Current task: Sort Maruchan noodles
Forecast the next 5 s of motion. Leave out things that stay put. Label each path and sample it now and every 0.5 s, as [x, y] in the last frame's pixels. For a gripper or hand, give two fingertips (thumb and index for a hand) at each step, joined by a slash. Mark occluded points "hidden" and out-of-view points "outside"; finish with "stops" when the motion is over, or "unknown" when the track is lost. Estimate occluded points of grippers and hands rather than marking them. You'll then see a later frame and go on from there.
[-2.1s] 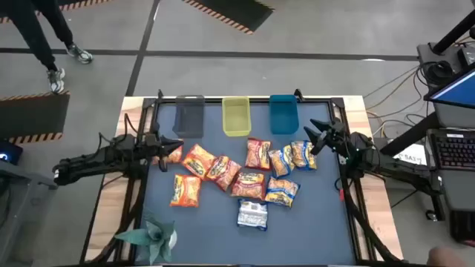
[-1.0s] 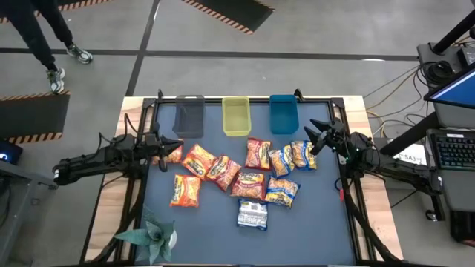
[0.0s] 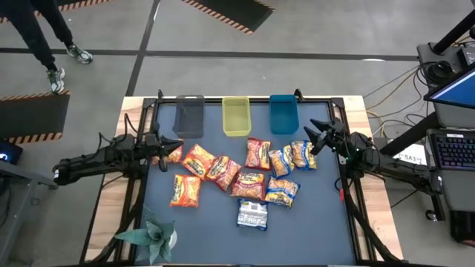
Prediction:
robot's left gripper: [183, 143]/[183, 143] [183, 143]/[183, 143] [183, 143]/[183, 143] [183, 143]/[183, 143] [183, 143]/[183, 143] [183, 143]/[183, 143] [183, 143]/[183, 143] [183, 141]/[183, 141] [168, 127]/[168, 127] stops
robot's right gripper: [302, 129]/[307, 123] [302, 129]/[307, 123] [302, 129]/[307, 123] [302, 129]/[307, 123] [302, 129]/[307, 123] [302, 129]/[307, 123] [302, 129]/[307, 123] [302, 129]/[307, 123] [302, 129]/[307, 123] [304, 124]/[307, 118] [292, 113]/[297, 107]

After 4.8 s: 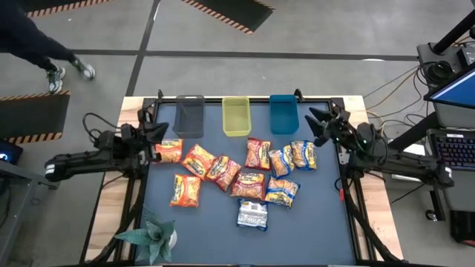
robot's left gripper: [168, 124]/[168, 124] [176, 126]/[176, 126] [199, 128]/[199, 128] [222, 137]/[222, 137] [234, 148]/[234, 148] [241, 154]/[242, 154] [253, 159]/[253, 159] [252, 162]/[252, 162] stops
robot's right gripper: [298, 117]/[302, 110] [282, 116]/[288, 110] [272, 121]/[279, 115] [270, 132]/[276, 125] [267, 142]/[273, 134] [267, 141]/[272, 133] [266, 140]/[271, 133] [266, 145]/[272, 140] [268, 148]/[277, 143] stops

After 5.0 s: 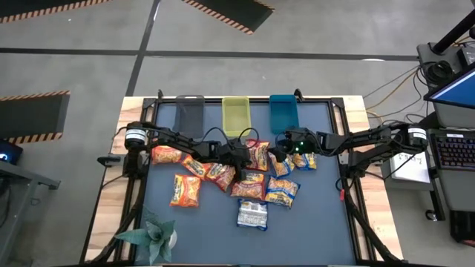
red noodle packet: [257, 154] [257, 154] [255, 154] [255, 154] [254, 154] [253, 154] [253, 154] [251, 149] [246, 129] [240, 113] [235, 104]
robot's left gripper: [249, 163]/[249, 163] [249, 163]/[249, 163] [248, 163]/[248, 163] [248, 163]/[248, 163] [248, 163]/[248, 163] [249, 163]/[249, 163] [248, 161]/[248, 161] [242, 155]/[242, 155] [231, 142]/[231, 142] [211, 131]/[211, 131] [200, 130]/[200, 130]
robot's right gripper: [267, 149]/[275, 143] [263, 152]/[270, 145] [254, 154]/[261, 146] [251, 156]/[255, 148] [250, 154]/[253, 148] [251, 152]/[252, 149] [251, 151]/[252, 149] [251, 147]/[251, 145] [251, 126]/[252, 125] [237, 98]/[238, 96] [235, 94]/[235, 92]

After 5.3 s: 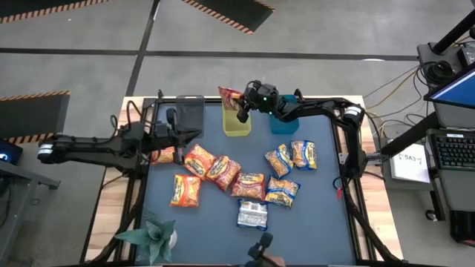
red noodle packet: [232, 99] [232, 101] [232, 103] [232, 105] [234, 105] [237, 108] stops
hand on the right: [263, 264]/[266, 256] [263, 263]/[265, 254] [263, 262]/[265, 253] [263, 262]/[266, 251] [267, 261]/[270, 251] [274, 265]/[277, 257] outside outside outside outside outside
robot's left gripper: [201, 130]/[201, 130] [202, 131]/[202, 131] [202, 131]/[202, 131] [202, 131]/[202, 131] [202, 131]/[202, 131] [204, 131]/[204, 131] [214, 134]/[214, 134] [194, 151]/[194, 151] [188, 153]/[194, 158] [188, 155]/[196, 161] [191, 155]/[198, 160]
robot's right gripper: [234, 97]/[235, 96] [234, 101]/[235, 99] [234, 103]/[235, 101] [235, 102]/[236, 100] [236, 102]/[239, 97] [244, 103]/[247, 98] [258, 135]/[260, 129] [267, 138]/[268, 131] stops

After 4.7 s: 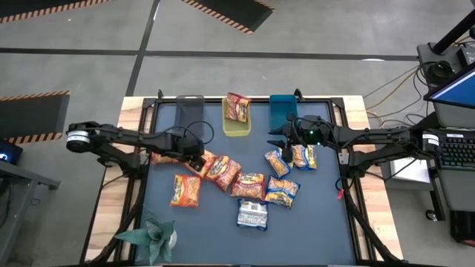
orange noodle packet: [200, 161] [202, 160] [204, 159] [212, 152] [206, 119] [190, 105] [191, 97] [191, 98] [192, 102] stops
robot's left gripper: [189, 154]/[197, 159] [194, 156]/[198, 159] [198, 156]/[198, 157] [206, 149]/[206, 149] [198, 117]/[198, 117] [185, 98]/[185, 98] [186, 90]/[186, 90] [188, 93]/[188, 93] [188, 92]/[188, 94] [184, 88]/[184, 91] [201, 103]/[202, 106]

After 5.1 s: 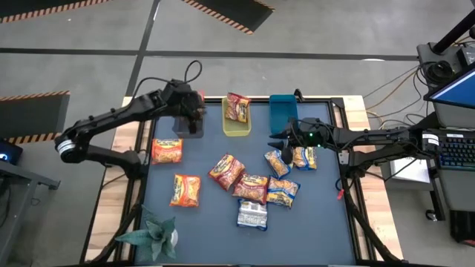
robot's left gripper: [206, 110]/[207, 113] [220, 143]/[221, 146] [231, 161]/[230, 164] [234, 157]/[233, 161] [234, 157]/[233, 161] [233, 158]/[233, 161] [232, 157]/[231, 161] [246, 156]/[246, 160] [264, 163]/[264, 163] [265, 165]/[265, 165] [269, 168]/[269, 168]
robot's right gripper: [268, 143]/[269, 137] [269, 145]/[271, 141] [278, 161]/[280, 158] [286, 164]/[289, 161] [280, 165]/[284, 161] [279, 163]/[279, 163] [276, 152]/[276, 152] [285, 155]/[285, 155] [285, 157]/[287, 155] [280, 155]/[285, 147] [279, 154]/[284, 146]

